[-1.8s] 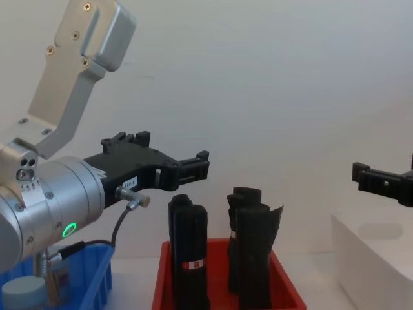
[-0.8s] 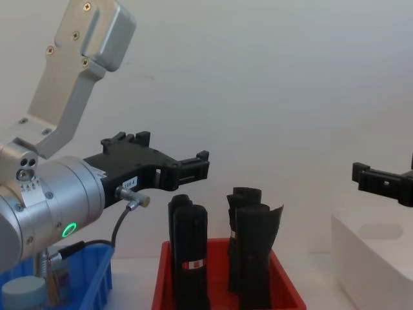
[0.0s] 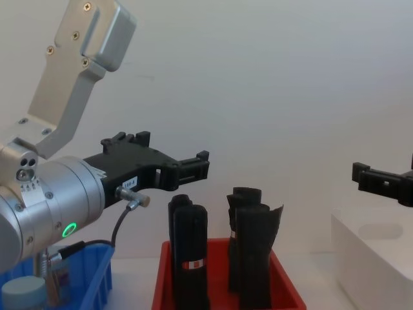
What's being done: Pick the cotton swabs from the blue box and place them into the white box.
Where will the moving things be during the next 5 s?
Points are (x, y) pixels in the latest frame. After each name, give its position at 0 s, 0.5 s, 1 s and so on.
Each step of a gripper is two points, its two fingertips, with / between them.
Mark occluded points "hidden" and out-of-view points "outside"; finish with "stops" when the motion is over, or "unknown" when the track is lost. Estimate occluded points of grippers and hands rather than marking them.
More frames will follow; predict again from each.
left gripper: (204, 158)/(144, 138) (204, 158)/(144, 138) (204, 158)/(144, 138) (204, 158)/(144, 138) (203, 158)/(143, 139) (198, 160)/(140, 141) (179, 166)/(123, 150) (158, 175)/(102, 161) (134, 191)/(77, 177) (105, 214)/(48, 202) (80, 234)/(22, 226)

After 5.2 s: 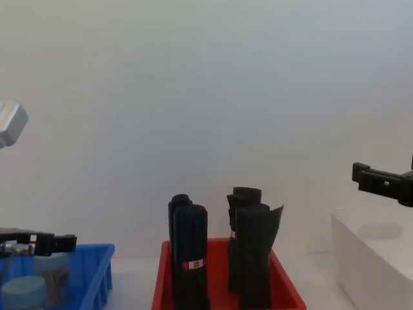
cotton swab jar with teal lid: (26, 309) (26, 309) (26, 309) (26, 309) (26, 309) (26, 309) (26, 309) (27, 309) (34, 295) (58, 246) (95, 210)
left gripper: (71, 242)/(13, 234) (56, 260)/(1, 256) (51, 272)/(0, 268) (51, 273)/(1, 271) (58, 271)/(4, 269) (63, 271)/(6, 269) (59, 280)/(7, 277) (51, 284)/(15, 282) (57, 264)/(22, 262) (82, 213)/(46, 211) (119, 180)/(84, 178)

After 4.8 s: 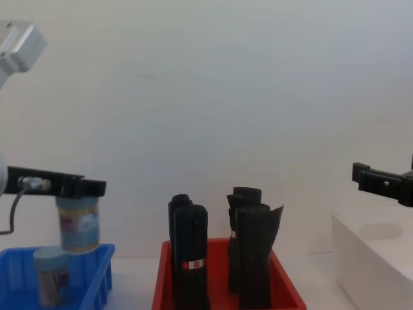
cotton swab jar with teal lid: (78, 220) (121, 196) (163, 181) (202, 168) (215, 161) (219, 160) stops
left gripper: (103, 189)/(66, 187) (145, 167)/(109, 165) (185, 150)/(153, 150) (223, 134)/(193, 136) (239, 128)/(207, 129) (243, 127)/(212, 128) stops
right gripper: (356, 172)/(412, 161) (356, 172)/(412, 161) (356, 172)/(412, 161) (356, 172)/(412, 161) (356, 172)/(412, 161) (354, 172)/(412, 161) (334, 163)/(388, 151) (317, 145)/(363, 132) (307, 149)/(346, 135) (297, 157)/(330, 143) (286, 165)/(316, 151)

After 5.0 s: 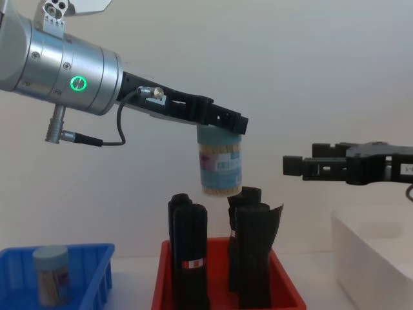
cotton swab jar with teal lid: (220, 160) (220, 160) (220, 160) (220, 160) (220, 160) (220, 160) (220, 160) (217, 159) (216, 157) (217, 155) (239, 149)
left gripper: (245, 125)/(214, 128) (245, 125)/(214, 128) (245, 125)/(214, 128) (245, 125)/(214, 128) (245, 125)/(214, 128) (245, 125)/(214, 128) (245, 125)/(214, 128) (245, 125)/(214, 127) (248, 126)/(208, 124) (250, 127)/(204, 121) (250, 127)/(204, 121)
right gripper: (286, 165)/(316, 151) (268, 164)/(296, 150) (250, 164)/(277, 149) (235, 169)/(262, 154) (224, 176)/(249, 161) (214, 179)/(239, 164) (206, 180)/(230, 165) (202, 178)/(222, 166) (202, 174)/(219, 163) (203, 172)/(221, 161) (224, 167)/(242, 156)

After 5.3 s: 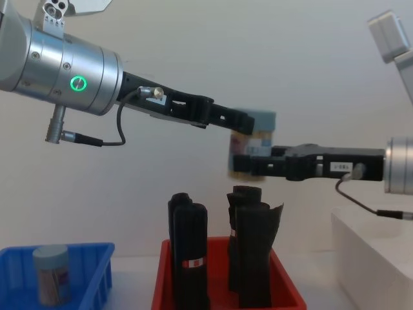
cotton swab jar with teal lid: (252, 145) (288, 128) (332, 121) (378, 147) hidden hidden hidden hidden hidden hidden hidden
left gripper: (250, 127)/(204, 121) (250, 127)/(204, 121) (250, 127)/(204, 121) (250, 127)/(204, 121) (250, 127)/(204, 121) (250, 127)/(204, 121) (250, 127)/(204, 121) (250, 127)/(204, 121) (250, 127)/(204, 122) (243, 138)/(195, 129) (231, 148)/(179, 135)
right gripper: (236, 163)/(256, 152) (272, 146)/(294, 137) (312, 139)/(338, 130) (357, 163)/(385, 156) (380, 192)/(402, 186) (398, 222)/(411, 217) (400, 223)/(412, 218) (399, 218)/(412, 212) (397, 213)/(412, 207) (382, 207)/(412, 199) (369, 195)/(412, 187)

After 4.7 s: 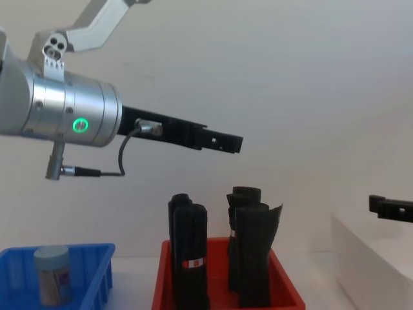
left gripper: (239, 145)/(189, 134) (226, 150)/(172, 135) (212, 155)/(155, 137) (206, 158)/(147, 138) stops
right gripper: (373, 203)/(412, 195) (366, 190)/(412, 181) (359, 177)/(412, 167) (356, 171)/(412, 161) (356, 171)/(412, 161) (356, 171)/(412, 161) (352, 170)/(410, 159) (335, 169)/(388, 158) (313, 189)/(359, 177) (296, 212)/(336, 199) (281, 221)/(321, 207)

